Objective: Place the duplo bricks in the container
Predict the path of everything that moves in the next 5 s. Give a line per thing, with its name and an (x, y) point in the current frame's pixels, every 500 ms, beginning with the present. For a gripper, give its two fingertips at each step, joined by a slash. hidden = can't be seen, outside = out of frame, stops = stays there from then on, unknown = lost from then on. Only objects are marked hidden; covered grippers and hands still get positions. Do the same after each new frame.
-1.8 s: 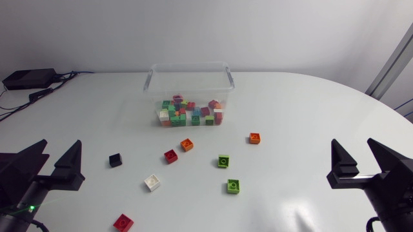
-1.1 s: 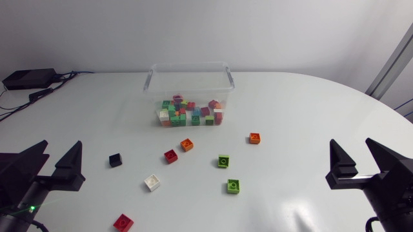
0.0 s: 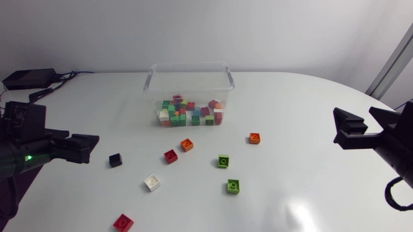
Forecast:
white duplo brick: (152, 182) (152, 182) (152, 182) (152, 182) (152, 182) (151, 167) (150, 134) (152, 107) (154, 81) (164, 75) (184, 91)
orange duplo brick: (254, 138) (254, 138) (254, 138) (254, 138) (254, 138) (254, 138) (255, 138) (256, 138) (257, 137) (251, 111) (240, 82)
robot's left gripper: (71, 137)/(102, 143) (90, 153)/(114, 167) (124, 173)/(139, 193) (142, 175)/(153, 192) (148, 181)/(155, 191) (150, 173)/(155, 180) (147, 131)/(153, 137) (148, 99)/(155, 104) (154, 85)/(161, 89) (167, 71)/(174, 74) (157, 73)/(174, 79)
robot's right gripper: (327, 114)/(364, 114) (310, 127)/(343, 126) (283, 143)/(309, 137) (273, 151)/(297, 144) (264, 148)/(288, 140) (253, 144)/(275, 139) (246, 145)/(266, 141) (247, 143)/(263, 140) (253, 141)/(261, 140) (251, 120)/(259, 118) (232, 85)/(241, 83)

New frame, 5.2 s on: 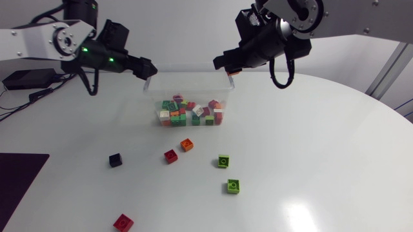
orange duplo brick: (234, 69) (220, 66) hidden (205, 100) (203, 115) stops
black duplo brick: (116, 160) (116, 160) (116, 160) (116, 160) (116, 160) (118, 153) (125, 136) (132, 120) (142, 102) (158, 82) (175, 77)
lime green duplo brick: (233, 186) (233, 186) (233, 186) (233, 186) (233, 186) (233, 186) (233, 186) (233, 186) (234, 178) (236, 156) (235, 130)
robot's left gripper: (138, 68)/(158, 75) (114, 101)/(130, 116) (106, 123)/(119, 141) (105, 139)/(113, 159) (114, 150)/(118, 169) (118, 162)/(119, 170) (117, 164)/(117, 171) (128, 135)/(129, 142) (146, 95)/(151, 100) (163, 65)/(169, 69) (163, 64)/(179, 73)
robot's right gripper: (225, 74)/(234, 71) (213, 70)/(222, 68) (201, 76)/(208, 74) (200, 75)/(221, 67) (217, 98)/(241, 86) (226, 155)/(244, 134) (239, 199)/(246, 170) (233, 206)/(238, 178) (233, 199)/(236, 182) (241, 187)/(243, 178) (236, 141)/(240, 132)

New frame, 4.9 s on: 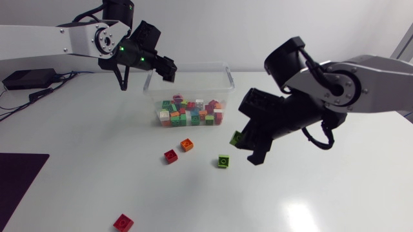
black duplo brick: (170, 67) (196, 115) stops
lime green duplo brick: (237, 139) (225, 92) (211, 75) (209, 85) (207, 95) (198, 102) (192, 104) stops
red duplo brick: (123, 224) (123, 224) (123, 224) (123, 224) (123, 224) (123, 224) (123, 224) (129, 191) (141, 135) (151, 97) (162, 84)
robot's left gripper: (165, 66)/(177, 72) (141, 66)/(162, 77) (119, 114)/(138, 132) (114, 164)/(128, 190) (107, 201)/(118, 230) (110, 217)/outside (120, 224)/(126, 231) (126, 194)/(132, 200) (139, 137)/(146, 142) (146, 88)/(153, 92) (159, 70)/(166, 72)
robot's right gripper: (237, 152)/(241, 143) (222, 103)/(228, 96) (208, 84)/(214, 79) (201, 69)/(208, 65) (196, 59)/(207, 54) (204, 73)/(225, 64) (234, 130)/(252, 108) (233, 171)/(242, 143) (222, 177)/(228, 151) (221, 170)/(225, 151) (235, 159)/(237, 149)

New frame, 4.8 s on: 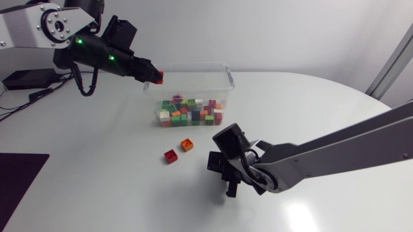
red duplo brick: (157, 77) (170, 93) (184, 108) (187, 111) (187, 111) (187, 111) (187, 112) (187, 112) (187, 112) hidden hidden
lime green duplo brick: hidden hidden (228, 63) (218, 51) hidden (201, 102) (201, 104) (200, 106) (200, 106) hidden hidden
red duplo brick: (170, 156) (170, 156) (170, 156) (170, 156) (170, 156) (170, 156) (167, 156) (161, 157) (145, 144) (139, 123) (136, 70)
robot's left gripper: (156, 78)/(162, 81) (156, 65)/(173, 70) (142, 76)/(164, 90) (148, 135)/(161, 157) (156, 156)/(164, 177) (162, 152)/(170, 171) (167, 154)/(173, 167) (159, 160)/(162, 166) (143, 149)/(146, 155) (138, 127)/(142, 133) (137, 75)/(142, 79)
robot's right gripper: (227, 167)/(229, 158) (236, 138)/(239, 128) (226, 77)/(234, 68) (210, 57)/(218, 50) (204, 57)/(212, 54) (193, 65)/(213, 58) (209, 65)/(234, 57) (216, 113)/(239, 102) (200, 151)/(220, 136) (183, 157)/(201, 141) (180, 151)/(196, 139)

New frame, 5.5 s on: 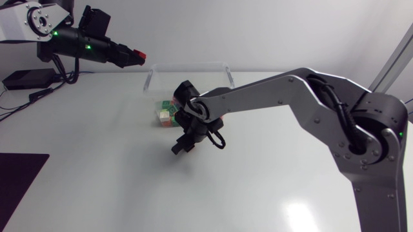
red duplo brick: (139, 57) (157, 86) (171, 110) stops
orange duplo brick: (188, 146) (202, 111) (212, 82) hidden hidden (197, 107) stops
robot's left gripper: (140, 62)/(145, 64) (160, 61)/(166, 62) (153, 58)/(171, 64) (134, 58)/(154, 65) (121, 63)/(142, 73) (102, 66)/(124, 77) (81, 74)/(106, 87) (51, 82)/(84, 98) (29, 95)/(69, 110) (15, 103)/(60, 115) (25, 120)/(67, 127)
robot's right gripper: (186, 151)/(192, 146) (197, 121)/(205, 116) (208, 85)/(217, 81) (198, 61)/(207, 58) (188, 70)/(197, 67) (200, 69)/(222, 59) (249, 62)/(278, 49) (297, 68)/(337, 53) (343, 85)/(392, 71) (369, 105)/outside (353, 127)/(402, 119)

